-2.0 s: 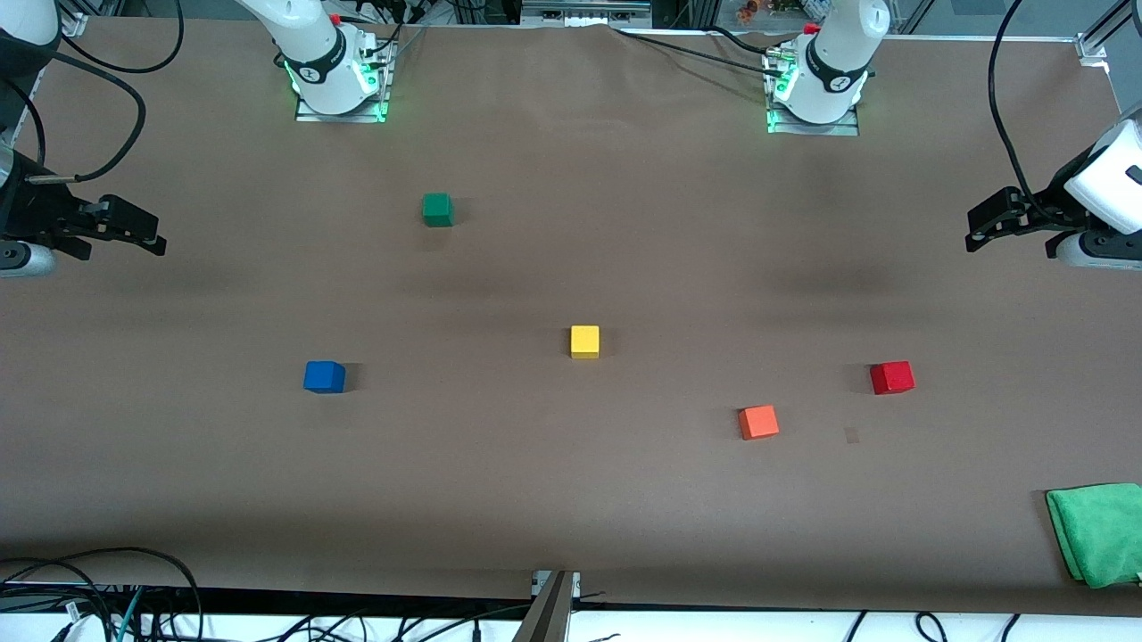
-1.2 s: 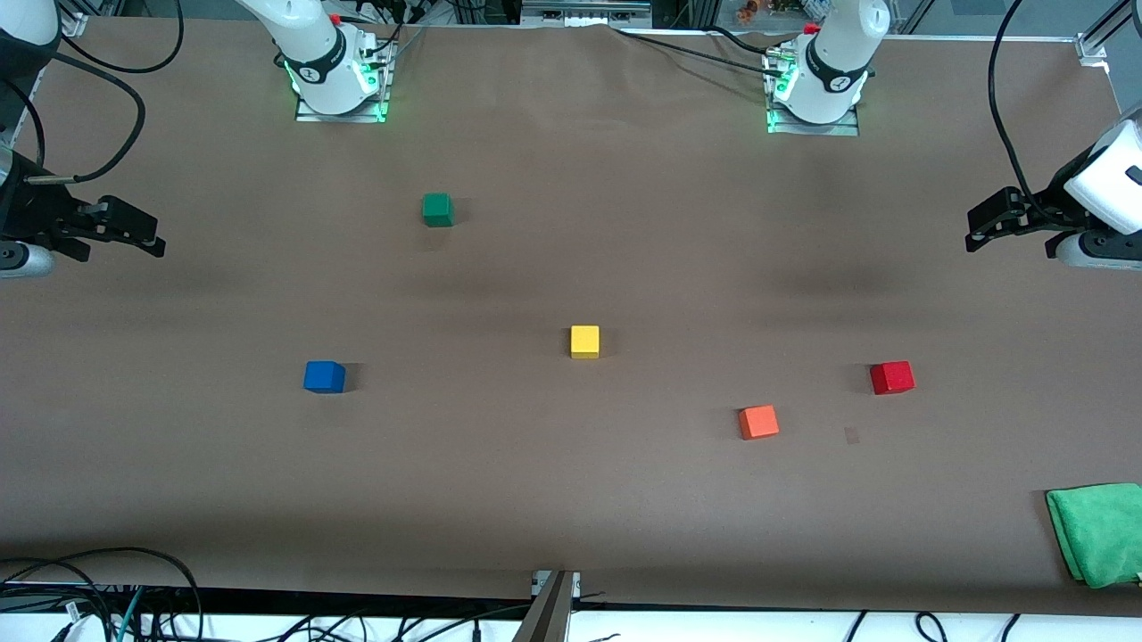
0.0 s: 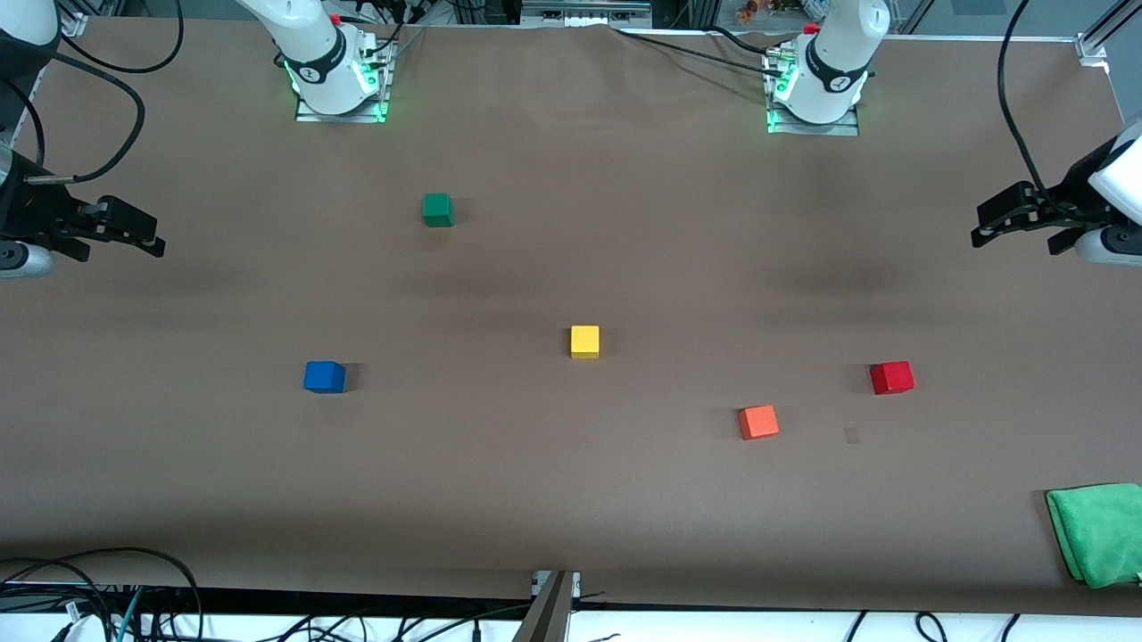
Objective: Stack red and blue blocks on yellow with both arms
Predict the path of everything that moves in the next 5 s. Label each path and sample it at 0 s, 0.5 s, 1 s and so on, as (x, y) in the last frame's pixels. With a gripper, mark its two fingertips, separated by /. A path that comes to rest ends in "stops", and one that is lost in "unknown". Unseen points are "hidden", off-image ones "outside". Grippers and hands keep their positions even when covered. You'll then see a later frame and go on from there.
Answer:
robot's left gripper: (975, 240)/(1046, 247) (969, 241)/(1039, 246) (978, 242)/(1052, 250) (955, 315)/(1022, 322) (922, 365)/(982, 373) (924, 375)/(979, 378) (917, 377)/(969, 383) (905, 396)/(956, 400) (889, 388)/(938, 391) (871, 366)/(918, 369) (873, 369)/(919, 372)

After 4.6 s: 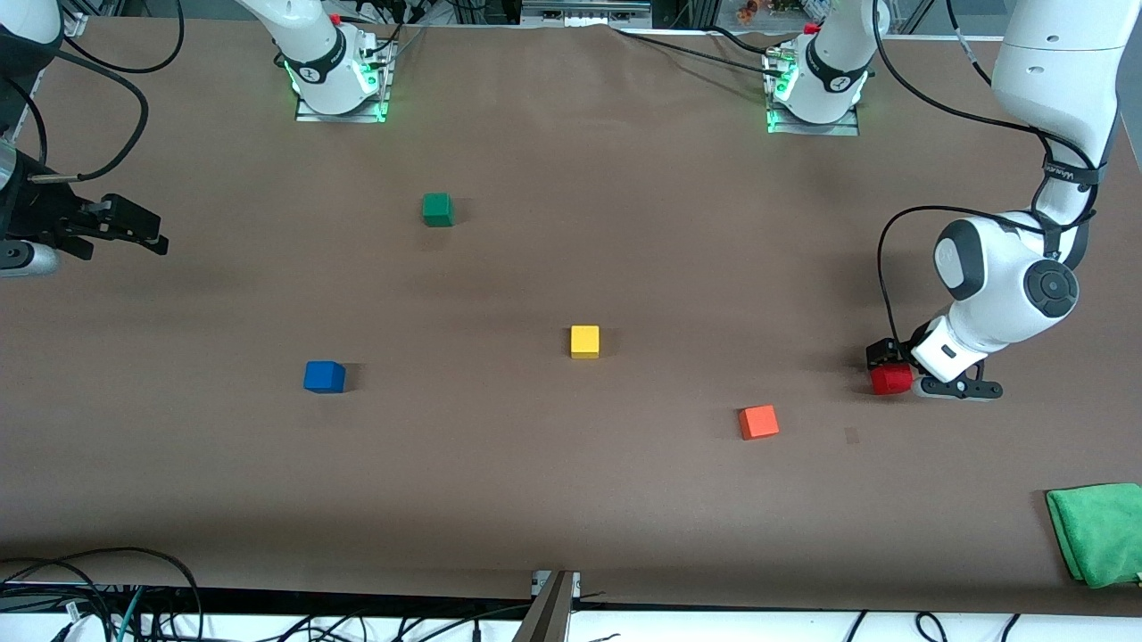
red block: (892, 376) (892, 376) (892, 376) (892, 376) (901, 374) (890, 355) (810, 330) (688, 312) hidden hidden (592, 337)
robot's left gripper: (870, 366)/(917, 369) (873, 371)/(920, 374) (874, 380)/(920, 380) (881, 382)/(909, 383) (890, 387)/(918, 388) (884, 354)/(916, 353) (790, 334)/(821, 327) (678, 314)/(706, 300) (621, 323)/(645, 304) (581, 337)/(601, 315) (588, 344)/(606, 321)

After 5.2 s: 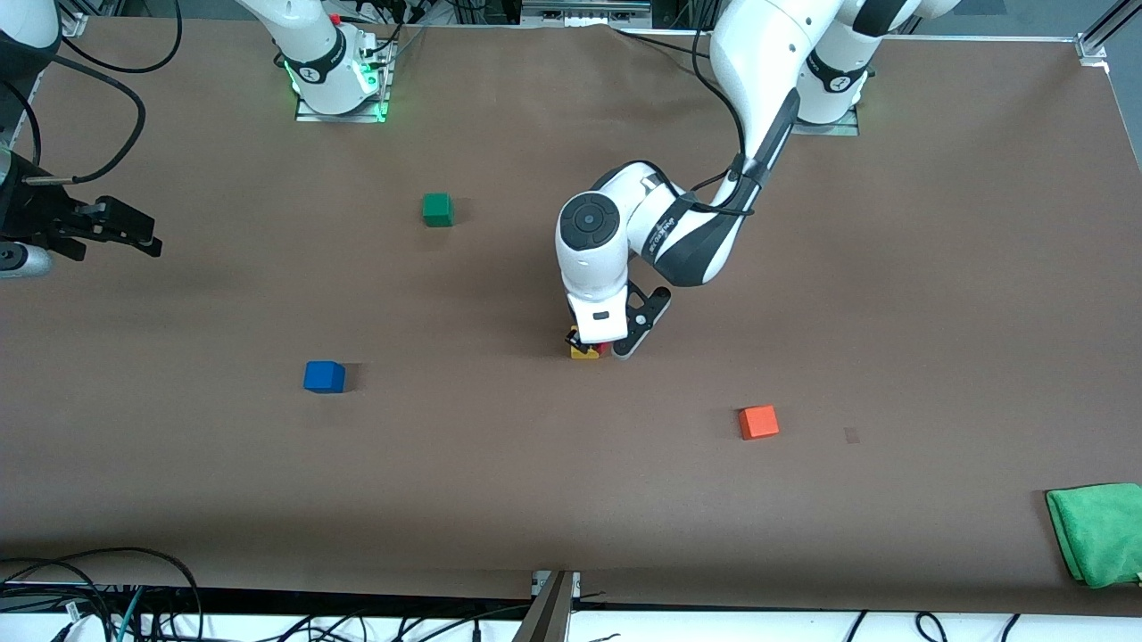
robot's left gripper: (590, 344)/(607, 322) (580, 344)/(597, 322) (579, 347)/(596, 325) (579, 347)/(596, 325) (581, 348)/(597, 325) (581, 348)/(597, 326) (579, 351)/(600, 323) (577, 354)/(603, 318) (569, 355)/(596, 318) (569, 345)/(598, 306) (585, 326)/(624, 289)
robot's right gripper: (86, 253)/(155, 250) (89, 258)/(157, 256) (96, 266)/(163, 264) (100, 269)/(167, 267) (105, 269)/(172, 267) (107, 270)/(174, 267) (107, 270)/(173, 267) (109, 271)/(175, 269) (137, 298)/(199, 296) (207, 355)/(260, 355) (260, 386)/(310, 385)

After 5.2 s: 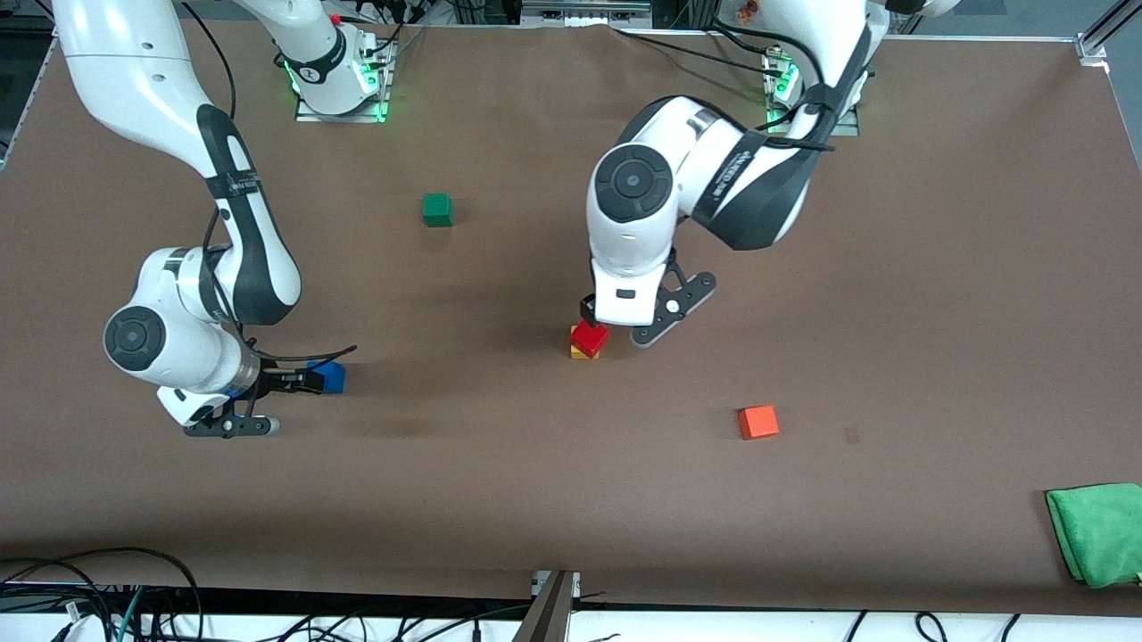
blue block: (325, 376) (325, 376) (325, 376) (323, 378) (409, 367) (512, 352) (569, 338) (582, 332) stops
robot's left gripper: (602, 317)/(645, 282) (658, 295)/(711, 269) (748, 269)/(811, 251) (844, 261)/(912, 252) (915, 266)/(984, 263) (940, 284)/(1006, 284) (936, 277)/(1004, 277) (939, 248)/(1007, 248) (916, 270)/(979, 271) (943, 244)/(1011, 246) (937, 201)/(1010, 205)
robot's right gripper: (266, 388)/(315, 388) (290, 387)/(335, 388) (308, 383)/(338, 383) (307, 384)/(334, 385) (380, 372)/(410, 376) (505, 357)/(535, 364) (555, 335)/(585, 342) (566, 333)/(595, 341) stops

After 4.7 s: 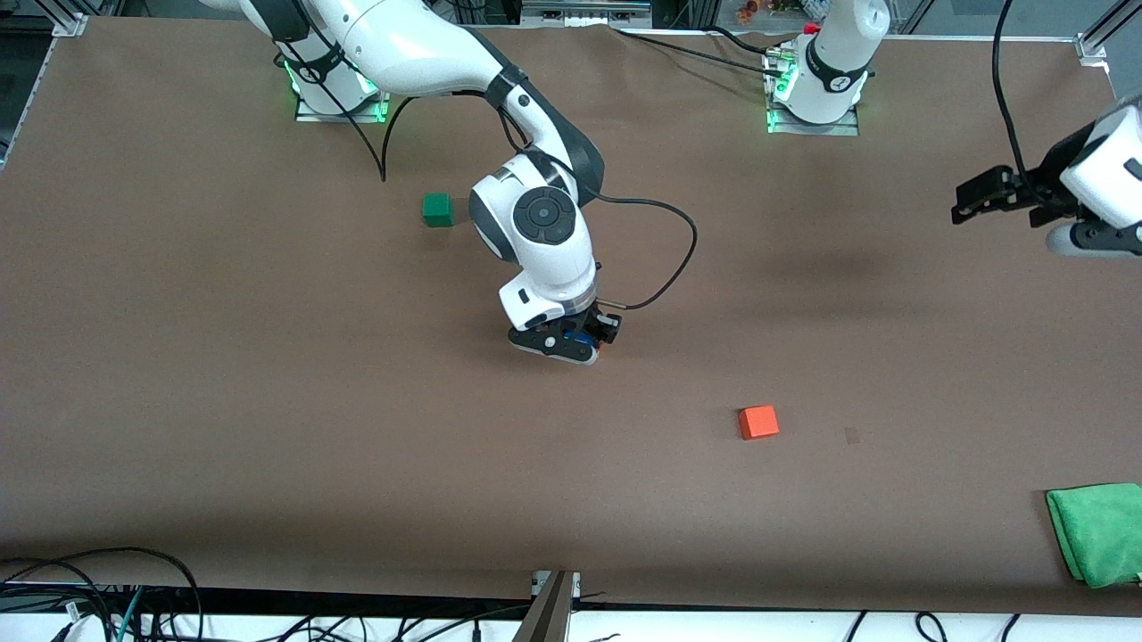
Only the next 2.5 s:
robot's left gripper: (955, 217)/(1027, 220) (937, 203)/(1010, 206) (955, 222)/(1025, 221) (975, 240)/(1045, 238) (959, 217)/(1033, 219) (954, 228)/(1027, 231)
robot's right gripper: (567, 335)/(596, 343) (557, 332)/(606, 345) (484, 350)/(538, 370) (284, 337)/(341, 359) (148, 250)/(208, 266) (94, 201)/(160, 211)

